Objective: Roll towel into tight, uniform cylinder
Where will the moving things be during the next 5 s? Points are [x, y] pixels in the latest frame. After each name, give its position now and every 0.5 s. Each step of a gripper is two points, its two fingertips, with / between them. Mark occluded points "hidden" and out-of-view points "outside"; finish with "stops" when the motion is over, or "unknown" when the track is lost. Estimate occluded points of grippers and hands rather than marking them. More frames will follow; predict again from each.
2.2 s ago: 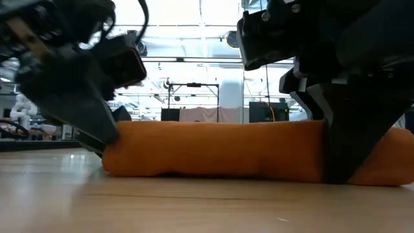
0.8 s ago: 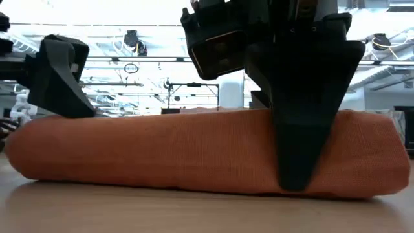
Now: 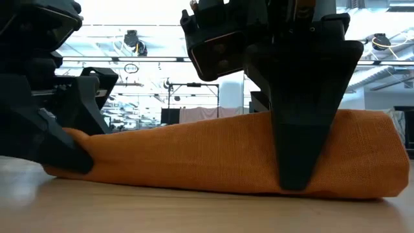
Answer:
orange towel: [230, 155] [243, 149] [248, 153] [248, 157] [236, 161] [230, 162] [208, 153] [188, 137] [180, 132] [194, 137] [201, 144]
robot's left gripper: [113, 153]/[85, 166] [102, 179]/[95, 181] [92, 177]/[85, 177] [97, 174]/[91, 170] [116, 168]/[112, 164] [136, 150]/[120, 133] [131, 57]/[74, 3] [85, 65]/outside [85, 124]/[5, 136] [80, 160]/[77, 161] [80, 167]/[78, 166]
robot's right gripper: [287, 212]/[286, 212] [301, 142]/[294, 144] [346, 132]/[326, 121] [320, 152]/[307, 134] [327, 189]/[317, 163] [329, 222]/[324, 204] [323, 199]/[322, 196] [279, 143]/[280, 145] [247, 125]/[248, 128] [249, 119]/[252, 126] [298, 122]/[295, 143]

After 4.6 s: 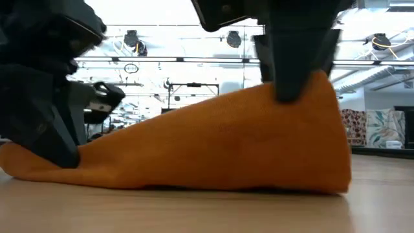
orange towel: [197, 141] [201, 144] [204, 158] [193, 176] [168, 178] [143, 181] [126, 176] [114, 172] [108, 172] [120, 159] [130, 151]
robot's left gripper: [76, 166]/[71, 166] [76, 166]/[73, 165] [76, 162]/[73, 161] [72, 159]/[66, 155] [30, 99]/[19, 94] [8, 108]/outside outside [6, 136]/outside outside [8, 118]/[3, 115] [52, 119]/[50, 116]
robot's right gripper: [271, 122]/[274, 133] [318, 122]/[307, 143] [255, 118]/[267, 134] [273, 204]/[274, 205] [243, 183]/[243, 184] [203, 201]/[203, 201] [190, 194]/[190, 194] [168, 172]/[168, 172] [189, 147]/[195, 158] [203, 90]/[214, 110] [212, 140]/[221, 136]

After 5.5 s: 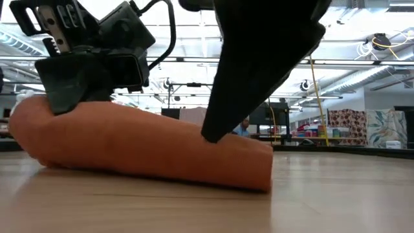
orange towel: [139, 144] [143, 138] [149, 136] [142, 138] [140, 146] [139, 151] [133, 161] [124, 164] [132, 162] [139, 159] [142, 161]
robot's left gripper: [61, 119]/[60, 116] [68, 102]/[66, 99] [79, 100]/[77, 97] [39, 88]/[35, 84] outside outside outside outside outside outside [4, 142]/outside
robot's right gripper: [205, 155]/[213, 151] [210, 157]/[217, 156] [217, 151]/[223, 150] [231, 161]/[231, 161] [194, 133]/[194, 134] [160, 126]/[160, 126] [177, 155]/[178, 158] [200, 188]/[204, 189] [179, 125]/[187, 129] [9, 32]/[22, 40] [100, 163]/[101, 163]

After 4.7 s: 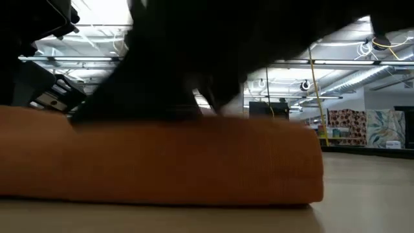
orange towel: [142, 159] [142, 163] [142, 167] [142, 172] [142, 173] [142, 174] [144, 173] [148, 169] stops
robot's left gripper: outside [33, 128]/outside [76, 13]/outside [56, 127]/[29, 125] [49, 181]/[44, 182] [38, 167]/[31, 167] [22, 14]/[13, 8] [5, 108]/outside [18, 68]/[9, 64] outside outside
robot's right gripper: [69, 126]/[72, 126] [109, 174]/[109, 174] [114, 195]/[114, 194] [114, 197]/[114, 197] [116, 152]/[116, 152] [128, 215]/[129, 215] [116, 197]/[116, 197] [129, 141]/[129, 141] [133, 101]/[133, 101] [155, 55]/[155, 55] [201, 20]/[201, 20]

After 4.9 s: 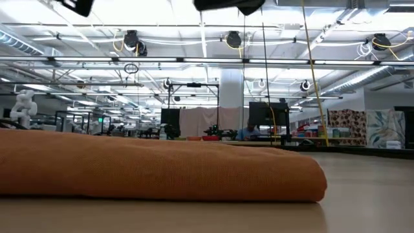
robot's left gripper: outside outside [180, 21]/[180, 21] [192, 40]/[192, 40] [173, 77]/[173, 77] [161, 77]/[161, 77] [141, 78]/[141, 78] [131, 68]/[131, 68] [131, 70]/[131, 70] [122, 71]/[122, 71] [113, 65]/[113, 65]
robot's right gripper: [191, 14]/[191, 14] [256, 42]/[256, 42] [294, 64]/[294, 64] [303, 85]/[303, 85] [314, 105]/[314, 105] [309, 101]/[309, 101] [308, 83]/[308, 83] [316, 76]/[316, 76] [320, 79]/[320, 79] [325, 68]/[325, 68] [329, 58]/[329, 58]

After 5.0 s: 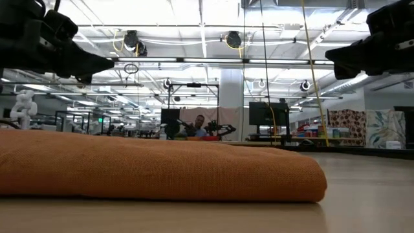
robot's left gripper: [113, 65]/[113, 65] [107, 62]/[107, 62] [107, 63]/[107, 63] [104, 61]/[104, 60] stops
robot's right gripper: [329, 58]/[329, 58] [338, 53]/[338, 53] [338, 58]/[338, 58] stops

